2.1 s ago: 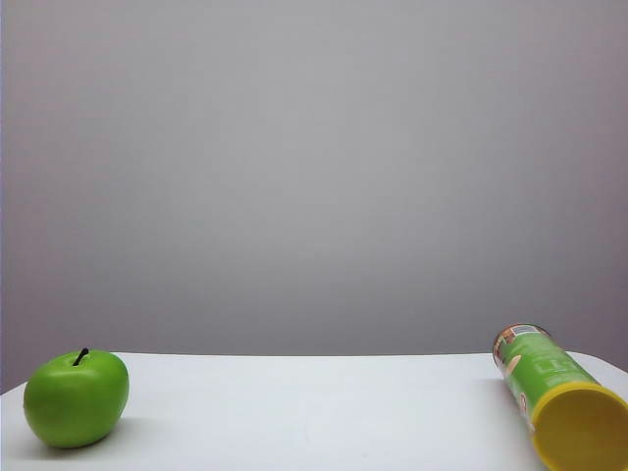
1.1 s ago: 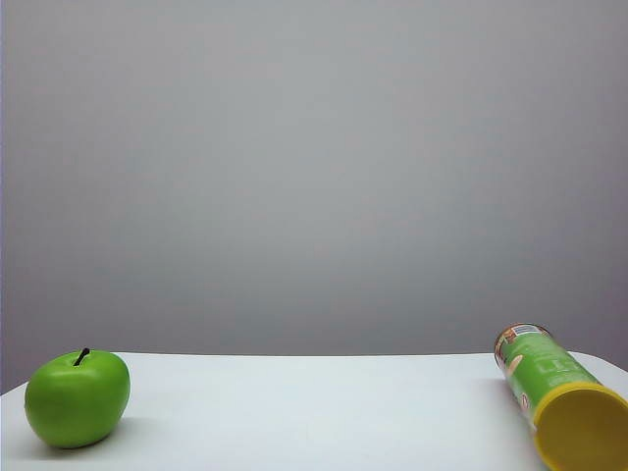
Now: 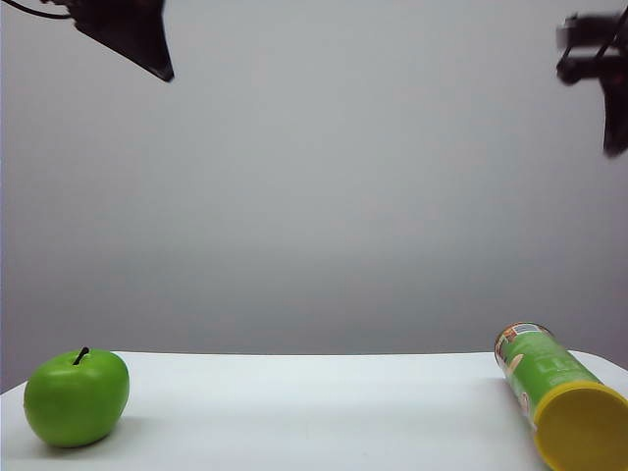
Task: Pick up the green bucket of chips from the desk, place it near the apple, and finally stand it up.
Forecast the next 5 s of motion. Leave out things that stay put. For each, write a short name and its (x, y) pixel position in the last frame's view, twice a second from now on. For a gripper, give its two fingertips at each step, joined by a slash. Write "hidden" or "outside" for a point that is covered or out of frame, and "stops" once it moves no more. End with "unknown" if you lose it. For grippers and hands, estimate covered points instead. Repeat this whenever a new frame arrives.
green chips can with yellow lid: (560, 395) (560, 395) (560, 395) (560, 395) (560, 395) (560, 395) (560, 395) (560, 395) (563, 397) (573, 400) (522, 384)
robot's left gripper: (165, 81)/(165, 81) (213, 170)/(213, 170) (319, 233)/(319, 233) (428, 340)/(428, 340) (462, 368)/(462, 368) (509, 392)/(509, 392) (479, 311)/(479, 311) outside outside (624, 395)/(624, 395) (523, 407)/(523, 407)
robot's right gripper: (606, 160)/(606, 160) (616, 240)/(616, 240) (621, 320)/(621, 320) (595, 309)/(595, 309) (593, 364)/(593, 364) (588, 370)/(588, 370) (591, 326)/(591, 326) (508, 245)/(508, 245) (485, 287)/(485, 287) (515, 352)/(515, 352) (536, 361)/(536, 361)

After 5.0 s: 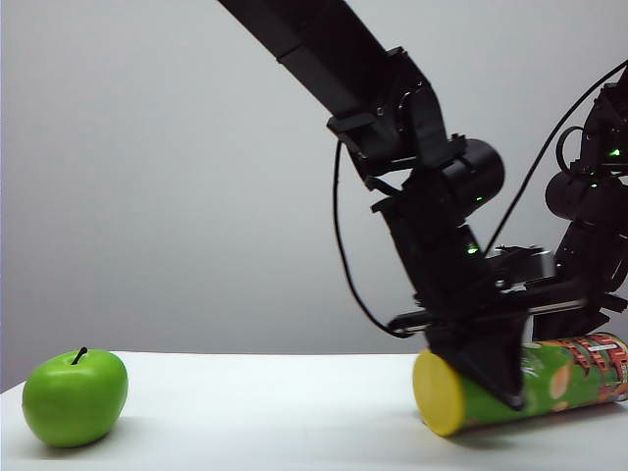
green chips can with yellow lid: (521, 384) (510, 379) (516, 385) (512, 388) (448, 394) (467, 393) (479, 392) (464, 393) (467, 393) (467, 391) (405, 291)
robot's left gripper: (518, 407)/(518, 407) (426, 383)/(426, 383) (422, 362)/(422, 362) (429, 343)/(429, 343) (332, 183)/(332, 183) outside (15, 97)/(83, 62) (34, 72)/(83, 21) (21, 57)/outside (27, 66)/(70, 10) (41, 44)/outside
robot's right gripper: (537, 361)/(537, 361) (553, 374)/(553, 374) (552, 363)/(552, 363) (552, 358)/(552, 358) (537, 245)/(537, 245) (436, 195)/(489, 229) (440, 266)/(496, 279) (398, 308)/(452, 322) (394, 344)/(451, 357) (391, 364)/(432, 369) (349, 261)/(380, 273)

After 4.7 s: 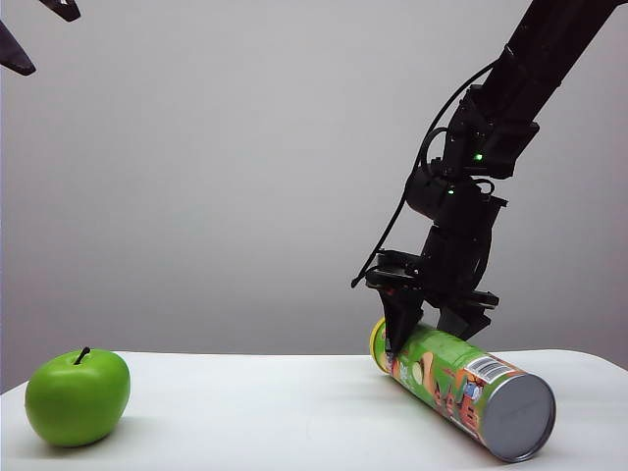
green chips can with yellow lid: (464, 389) (366, 226) (278, 193) (233, 226) (227, 274) (213, 301) (199, 308) (203, 311) (212, 315) stops
robot's left gripper: (28, 66)/(72, 10) (36, 31)/outside outside outside outside outside outside outside outside outside outside
robot's right gripper: (391, 362)/(427, 366) (320, 183)/(346, 202) (246, 127)/(269, 150) (215, 164)/(247, 178) (197, 210)/(236, 216) (187, 225)/(228, 230) (178, 242)/(220, 246) (171, 248)/(224, 253) (165, 286)/(234, 291) (174, 300)/(244, 303) (185, 308)/(256, 313)

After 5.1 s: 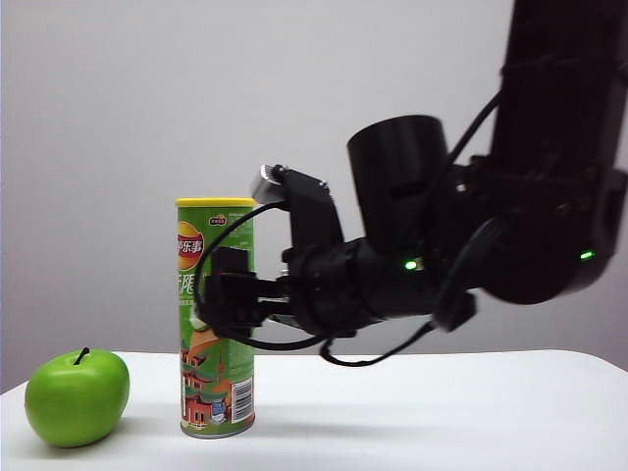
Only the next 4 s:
robot's left gripper: outside outside outside outside/(1, 1) outside outside outside outside outside
robot's right gripper: (195, 310)/(266, 315) (292, 195)/(363, 213) outside outside outside outside outside outside outside

